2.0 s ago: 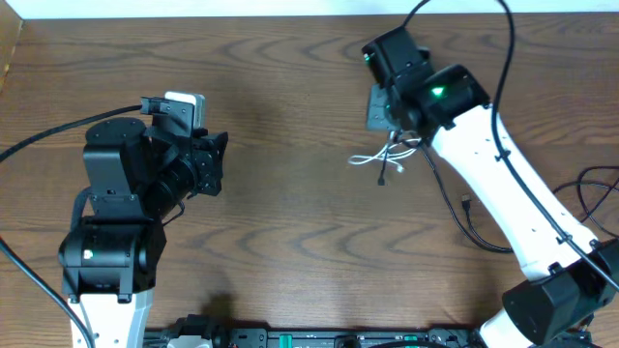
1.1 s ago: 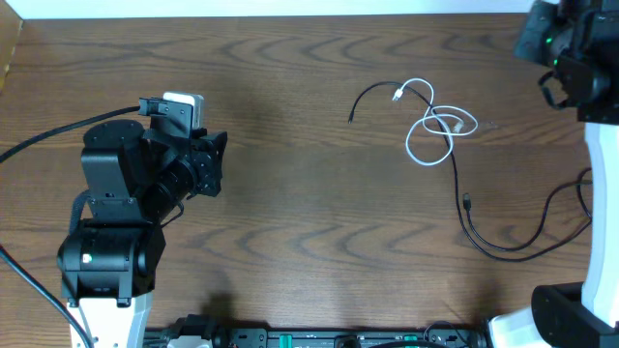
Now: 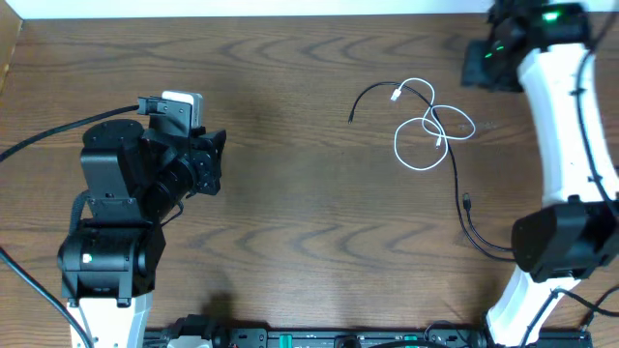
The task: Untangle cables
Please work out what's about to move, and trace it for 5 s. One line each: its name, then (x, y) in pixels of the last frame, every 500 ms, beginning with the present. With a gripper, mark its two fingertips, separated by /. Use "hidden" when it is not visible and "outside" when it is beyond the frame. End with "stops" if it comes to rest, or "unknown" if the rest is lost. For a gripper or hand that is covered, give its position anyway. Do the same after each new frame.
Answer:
white cable: (431, 127) (431, 127) (431, 127) (431, 127) (431, 127) (431, 128) (426, 122) (443, 93) (480, 65) (576, 51) (571, 64)
black cable: (516, 194) (516, 194) (516, 194) (516, 194) (516, 194) (516, 194) (516, 194) (516, 194) (518, 194) (534, 191) (551, 193)
robot's left gripper: (207, 129)/(224, 132) (220, 134)/(236, 139) (229, 138)/(244, 144) stops
robot's right gripper: (466, 80)/(495, 84) (428, 127)/(454, 130) (440, 134)/(465, 140) (430, 135)/(455, 141) (433, 141)/(449, 145) (429, 143)/(454, 148) (448, 137)/(448, 137) (451, 106)/(451, 106) (558, 37)/(558, 37) outside (584, 1)/(584, 1)

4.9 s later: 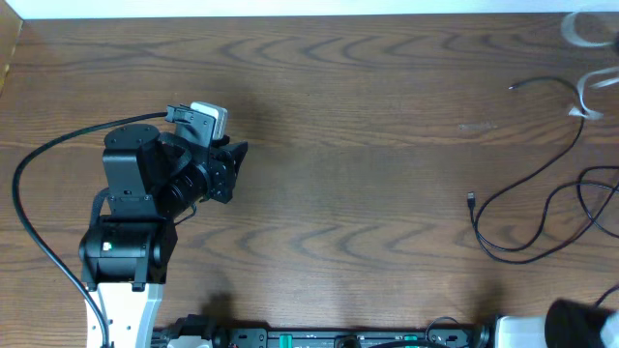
white cable: (598, 63) (462, 68) (563, 67) (605, 100) (616, 108) stops
robot's right gripper: outside (564, 5)/(564, 5) outside outside outside (614, 75)/outside (537, 97)/(584, 119) (527, 119)/(573, 143) (492, 173)/(531, 201) (504, 190)/(544, 219) (506, 184)/(546, 213)

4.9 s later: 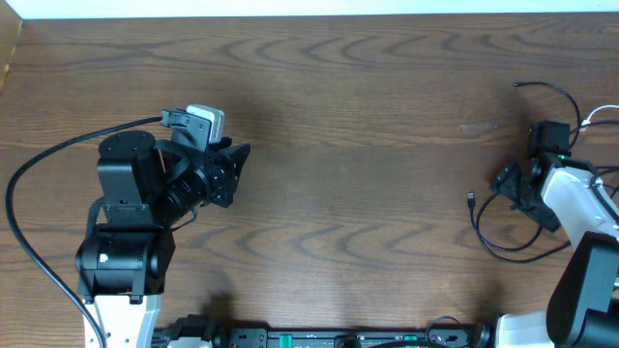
black cable: (551, 193) (551, 195) (561, 200) (579, 211) stops
robot's left gripper: (232, 140)/(248, 146) (232, 141)/(248, 146) (232, 141)/(248, 147) (232, 140)/(248, 147) (232, 141)/(248, 147) (232, 141)/(248, 147) (201, 126)/(219, 128) (202, 169)/(225, 172) (203, 192)/(230, 194) (188, 190)/(240, 194) (187, 190)/(240, 195)
robot's right gripper: (508, 188)/(548, 217) (502, 188)/(542, 216) (540, 206)/(564, 229) (602, 230)/(612, 259) (581, 182)/(604, 225) outside (530, 115)/(584, 141) (443, 157)/(501, 163) (459, 186)/(513, 200) (483, 182)/(538, 200) (473, 187)/(528, 201)

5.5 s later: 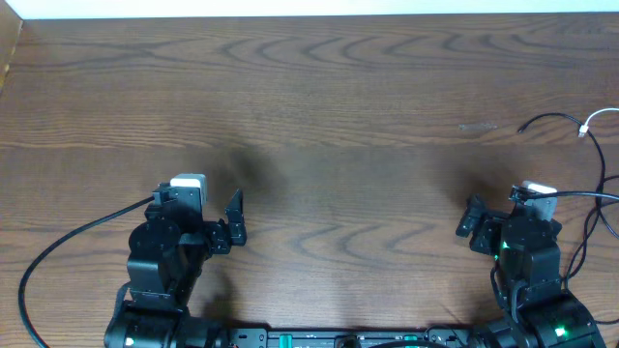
robot's left gripper: (187, 191)/(241, 194) (187, 191)/(241, 194) (184, 190)/(238, 193) (165, 195)/(223, 197) (168, 195)/(224, 196) (168, 190)/(221, 188) (173, 201)/(223, 197) stops
robot's right gripper: (472, 196)/(527, 210) (472, 206)/(527, 219) (472, 215)/(527, 227) (472, 215)/(527, 228) (472, 215)/(527, 228) (472, 216)/(527, 228) (472, 216)/(527, 228) (472, 216)/(527, 228) (472, 216)/(527, 228) (472, 215)/(528, 227) (480, 194)/(536, 204)

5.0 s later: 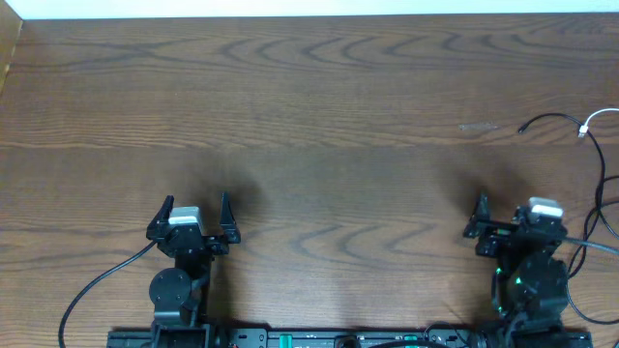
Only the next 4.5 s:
robot's right gripper: (480, 194)/(536, 204) (479, 186)/(536, 191) (463, 194)/(519, 193) stops

